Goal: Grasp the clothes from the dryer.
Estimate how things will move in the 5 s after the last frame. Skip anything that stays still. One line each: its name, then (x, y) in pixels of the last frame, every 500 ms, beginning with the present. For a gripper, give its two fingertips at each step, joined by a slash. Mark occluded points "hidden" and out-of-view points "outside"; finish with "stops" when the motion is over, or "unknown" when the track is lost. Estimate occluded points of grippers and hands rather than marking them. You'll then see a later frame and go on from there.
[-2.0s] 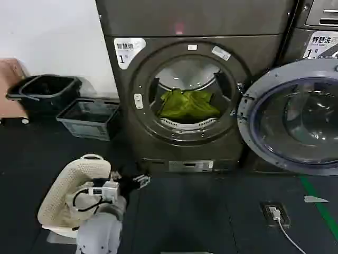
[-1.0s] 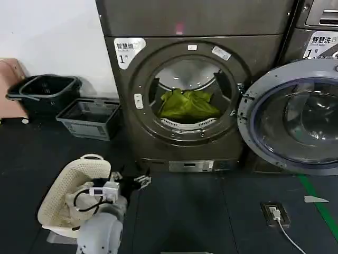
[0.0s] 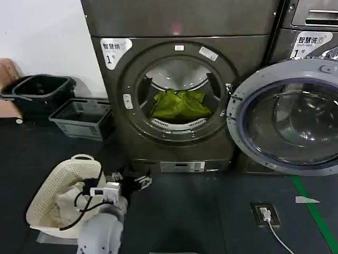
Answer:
green garment: (179, 106) (174, 106) (168, 106) (161, 106) (155, 107) (152, 107) (152, 110) (151, 113) (149, 118) (148, 123) (147, 128)

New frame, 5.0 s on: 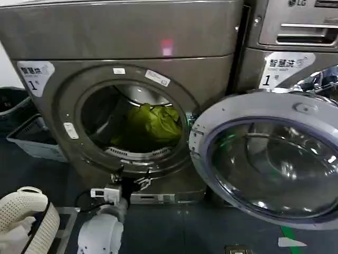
green garment: (147, 128) (146, 134) (145, 139) (143, 147) (140, 155) (138, 160) (138, 162) (137, 164) stops
robot's left gripper: (129, 167)/(148, 169) (130, 168)/(149, 170) (132, 168)/(151, 171) (132, 169)/(151, 172) (131, 166)/(150, 168) (136, 148)/(152, 149) (141, 132)/(156, 135) (149, 124)/(156, 137) (151, 141)/(150, 156) (149, 151)/(146, 165) (153, 161)/(151, 175)

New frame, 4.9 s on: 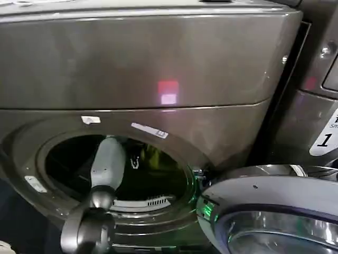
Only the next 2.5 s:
green garment: (137, 165) (140, 167) (143, 167) (143, 161) (144, 159) (142, 155)
robot's left gripper: (153, 160)/(151, 173) (154, 172)/(154, 172) (157, 172)/(157, 172) (161, 171)/(161, 171) (165, 140)/(165, 140) (157, 109)/(157, 109)

